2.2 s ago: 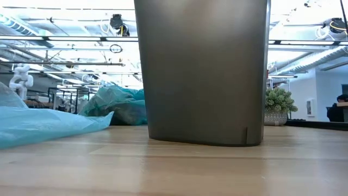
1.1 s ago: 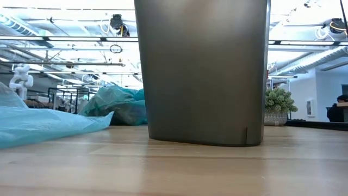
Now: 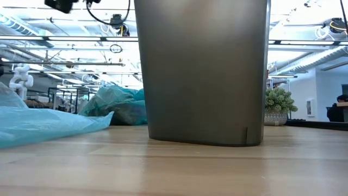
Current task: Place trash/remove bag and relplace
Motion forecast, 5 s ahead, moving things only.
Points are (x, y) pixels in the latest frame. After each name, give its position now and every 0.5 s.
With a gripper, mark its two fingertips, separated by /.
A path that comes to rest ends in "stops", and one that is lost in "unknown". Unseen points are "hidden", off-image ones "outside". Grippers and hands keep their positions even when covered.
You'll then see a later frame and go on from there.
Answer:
light blue trash bag: (41, 122) (41, 122) (41, 122) (41, 122) (39, 110) (36, 95) (53, 59) (98, 34) (144, 33) hidden (266, 15)

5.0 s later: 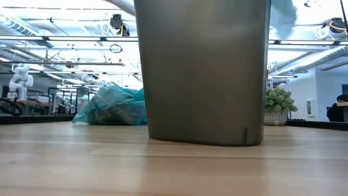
light blue trash bag: (266, 15) (239, 33) (237, 42) (239, 46) (239, 48) (239, 48) (241, 51) (240, 52) (226, 28) hidden hidden
robot's right gripper: outside outside outside outside outside outside outside (162, 3)/(166, 9) outside outside outside

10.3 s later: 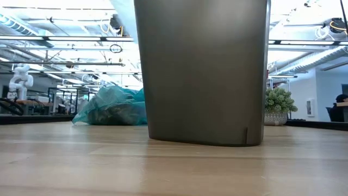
light blue trash bag: (130, 15) (105, 11) (97, 7) (86, 4) (79, 2) hidden (110, 4) hidden hidden hidden (133, 12)

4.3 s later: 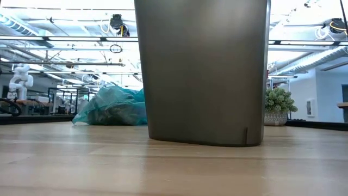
light blue trash bag: hidden (133, 12) (132, 15) hidden hidden (132, 13) (132, 19) hidden hidden hidden hidden

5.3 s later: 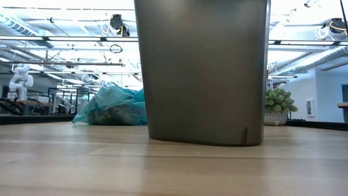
dark gray trash bin: (204, 70) (206, 68) (216, 68) (216, 68) (216, 68) (217, 68) (227, 70) stops
robot's right gripper: outside (217, 6)/(217, 6) outside outside outside outside (244, 12)/(244, 12) outside outside outside outside

